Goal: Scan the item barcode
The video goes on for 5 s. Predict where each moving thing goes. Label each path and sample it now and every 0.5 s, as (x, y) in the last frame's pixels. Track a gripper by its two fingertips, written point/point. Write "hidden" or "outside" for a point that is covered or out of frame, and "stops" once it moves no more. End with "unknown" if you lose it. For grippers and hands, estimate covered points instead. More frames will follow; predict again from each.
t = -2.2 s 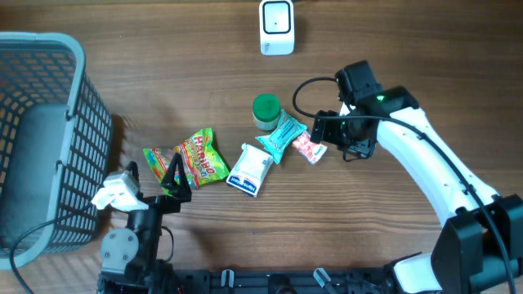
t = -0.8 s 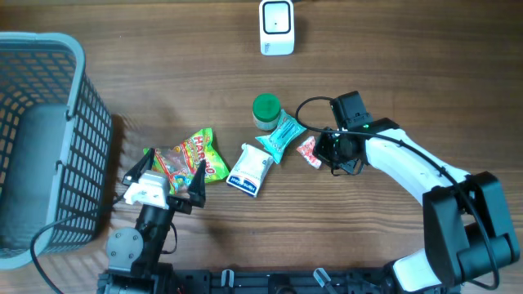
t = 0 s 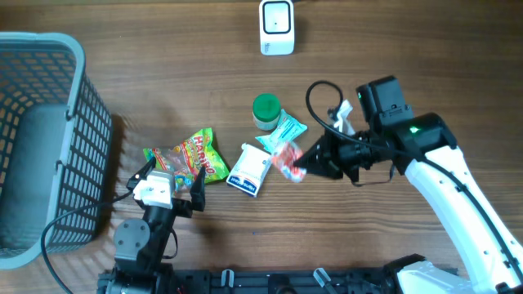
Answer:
small red and white packet: (288, 161) (288, 194) (296, 132) (290, 51) (279, 7) hidden hidden hidden hidden hidden hidden
teal wipes packet: (281, 136) (281, 136) (281, 136) (281, 136) (281, 136) (281, 136) (281, 136) (281, 136) (281, 136) (275, 132) (268, 129)
robot's right gripper: (298, 168)/(299, 169) (299, 198)/(300, 199) (318, 204)/(320, 205) (299, 10)/(301, 9) (288, 1)/(289, 0) outside outside (376, 44)/(412, 52) (260, 140)/(297, 135) (273, 130)/(291, 135) (280, 128)/(280, 128)

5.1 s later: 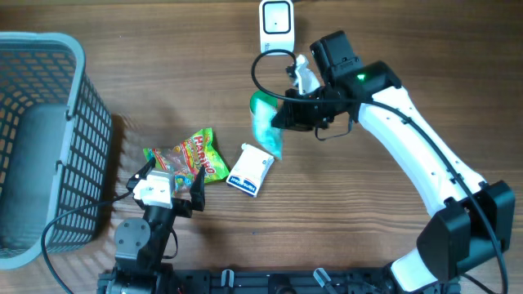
teal wipes packet: (267, 128) (280, 118) (289, 89) (285, 23) hidden hidden hidden (510, 109) stops
white and blue plaster box: (250, 170) (250, 170) (250, 170) (250, 170) (250, 170) (250, 170) (250, 170) (250, 170) (250, 170) (250, 170) (275, 170)
robot's right gripper: (272, 124)/(272, 124) (285, 131)/(285, 131) (299, 88)/(299, 87) outside (279, 3)/(279, 3) outside (500, 92)/outside (256, 94)/(292, 98) (243, 164)/(280, 176) (238, 155)/(272, 168) (253, 160)/(275, 168)

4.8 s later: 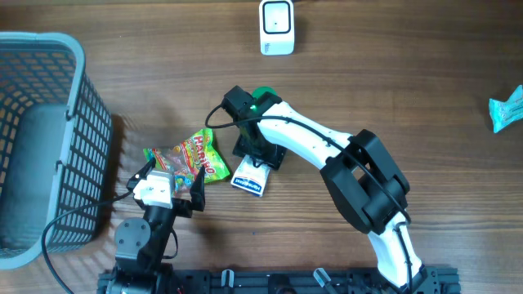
white and blue plaster box: (253, 171) (308, 169) (364, 166) (376, 176) (352, 127) (332, 68) (327, 35) (322, 3) (465, 62) (487, 75) (498, 82)
robot's right gripper: (246, 156)/(271, 165) (301, 158)/(323, 163) (378, 135)/(393, 150) (375, 171)/(389, 184) (369, 127)/(385, 142) outside/(308, 10) outside outside (476, 37)/(486, 55) (476, 15)/(503, 49) (236, 83)/(271, 70)

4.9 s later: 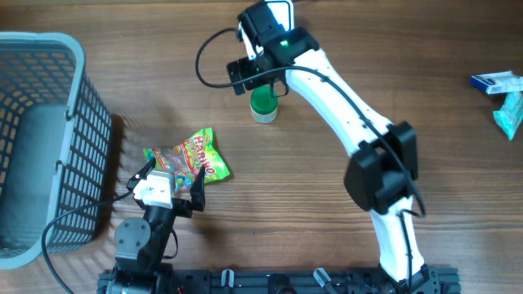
jar with green lid: (264, 105) (264, 105) (287, 120) (295, 129) (295, 130) (295, 130) (293, 133) (291, 136) hidden hidden (296, 128)
robot's right gripper: (235, 82)/(271, 68) (242, 107)/(273, 94) (274, 125)/(299, 125) (275, 119)/(314, 133) (290, 108)/(323, 77) (281, 146)/(302, 118) (279, 149)/(315, 144) (276, 131)/(316, 118) (291, 154)/(296, 118) (290, 153)/(301, 124) (278, 136)/(314, 136)

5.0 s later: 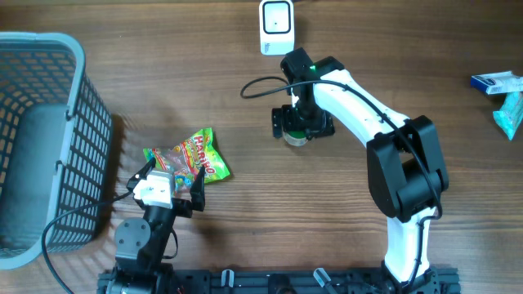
jar with green lid: (296, 128) (297, 128) (298, 128) (300, 131) (301, 147) (290, 154) hidden hidden (347, 42) (497, 128) (499, 132)
robot's right gripper: (278, 136)/(314, 136) (286, 112)/(327, 106) (285, 129)/(318, 114) (283, 135)/(312, 129) (283, 149)/(307, 149) (280, 177)/(308, 177) (264, 43)/(291, 36) (259, 13)/(283, 5) (373, 19)/(401, 23) (484, 130)/(508, 150) (329, 47)/(363, 58)

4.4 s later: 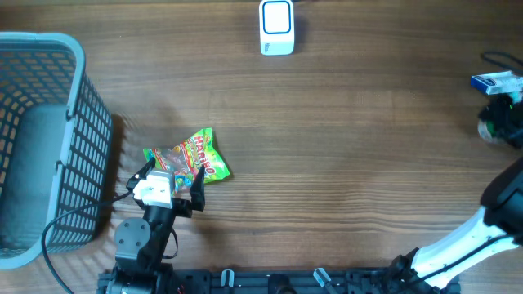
jar with green lid: (496, 127) (499, 131) (501, 134) stops
green Haribo candy bag: (187, 162) (183, 164) (179, 166) (199, 159) (293, 126) (302, 132) (298, 159) (285, 137) (291, 131) (289, 131) (273, 133)
robot's right gripper: (485, 117)/(506, 134) (428, 42)/(459, 70) (193, 138)/(218, 132) (194, 169)/(195, 169) (311, 117)/(335, 118) (285, 123)/(321, 122) (296, 157)/(296, 158) (284, 133)/(296, 133) (273, 136)/(310, 133) (279, 133)/(304, 136) (273, 147)/(274, 147)

